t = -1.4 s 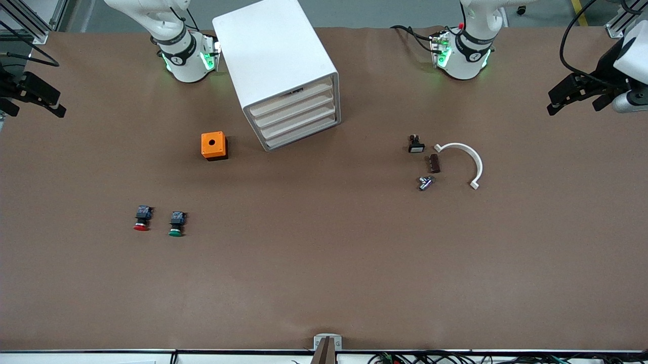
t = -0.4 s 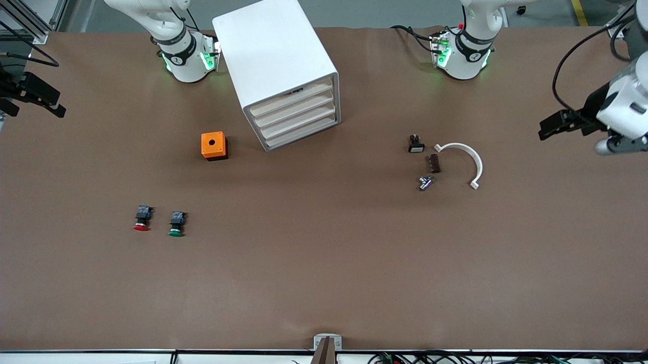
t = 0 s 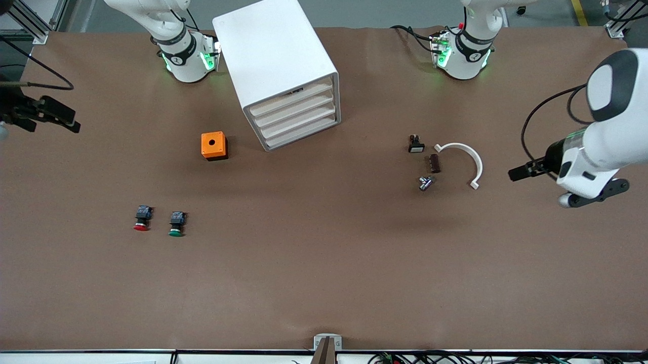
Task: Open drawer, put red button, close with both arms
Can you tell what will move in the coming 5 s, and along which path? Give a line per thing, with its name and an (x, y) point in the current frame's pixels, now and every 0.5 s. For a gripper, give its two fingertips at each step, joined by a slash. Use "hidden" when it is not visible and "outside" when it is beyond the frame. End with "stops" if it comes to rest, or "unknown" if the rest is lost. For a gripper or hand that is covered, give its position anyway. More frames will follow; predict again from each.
white cabinet drawer: (281, 77) (281, 77) (281, 77) (281, 77) (281, 77) (281, 77) (281, 77) (281, 77) (282, 78) (287, 90) (296, 108)
robot's left gripper: (513, 175)/(546, 164) (458, 196)/(482, 175) (402, 205)/(414, 178) (369, 196)/(375, 167) (335, 174)/(336, 146) (315, 154)/(312, 128) (310, 138)/(304, 115) (302, 122)/(297, 101) (298, 111)/(296, 103) (305, 118)/(304, 115) (317, 139)/(316, 136)
robot's right gripper: (37, 128)/(77, 129) (68, 157)/(104, 157) (104, 200)/(135, 201) (122, 216)/(149, 218) (124, 214)/(150, 217) (129, 211)/(154, 214) (135, 211)/(153, 213) (139, 212)/(151, 213) (140, 213)/(150, 214) (131, 213)/(142, 214) (137, 196)/(149, 199)

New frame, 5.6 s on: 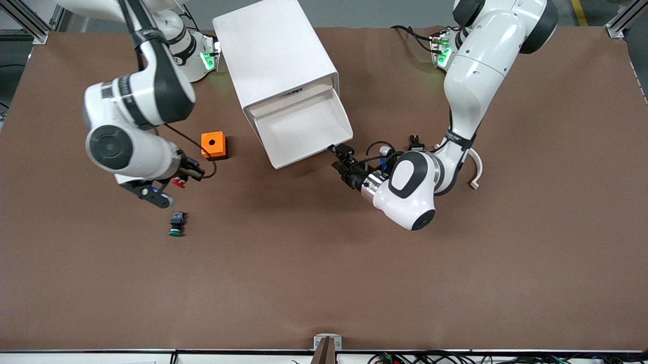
red push button: (185, 175) (246, 151) (289, 142) (299, 142) (305, 144) (306, 144) (307, 143) (307, 143) hidden hidden (292, 106)
white cabinet drawer: (300, 117) (300, 117) (300, 117) (300, 117) (300, 117) (300, 117) (300, 117) (298, 113) (290, 96) (282, 79) (281, 77)
robot's left gripper: (333, 161)/(329, 147) (369, 187)/(362, 162) (390, 205)/(383, 174) (416, 215)/(414, 182) (401, 213)/(414, 185) (372, 205)/(394, 184) (339, 186)/(362, 169) (314, 169)/(338, 155) (297, 144)/(322, 133) (288, 125)/(312, 115) (289, 126)/(313, 115)
robot's right gripper: (185, 163)/(197, 170) (250, 137)/(260, 147) (298, 130)/(305, 141) (305, 133)/(312, 143) (310, 134)/(317, 144) (307, 130)/(319, 146) (286, 110)/(303, 135) (209, 116)/(234, 141) (146, 146)/(179, 160) (94, 172)/(128, 176) (73, 175)/(109, 176)

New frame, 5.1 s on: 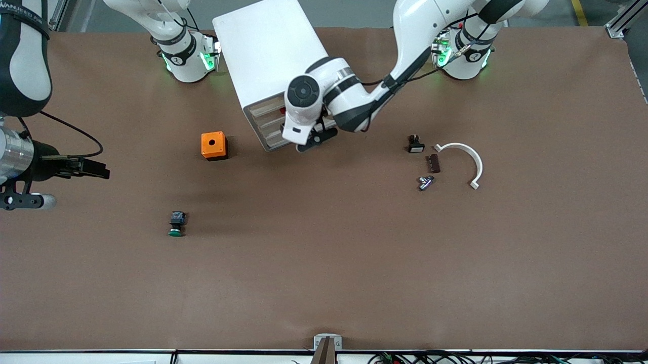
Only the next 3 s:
robot's left gripper: (291, 130)/(315, 118) (359, 201)/(383, 183) (455, 222)/(484, 202) (541, 197)/(578, 181) (568, 144)/(611, 132) (564, 112)/(608, 105) (553, 109)/(598, 104)
robot's right gripper: (72, 174)/(107, 175) (74, 153)/(110, 152) (44, 136)/(84, 135) (32, 132)/(73, 132) (30, 130)/(71, 130) (32, 127)/(73, 127) (33, 125)/(74, 125)

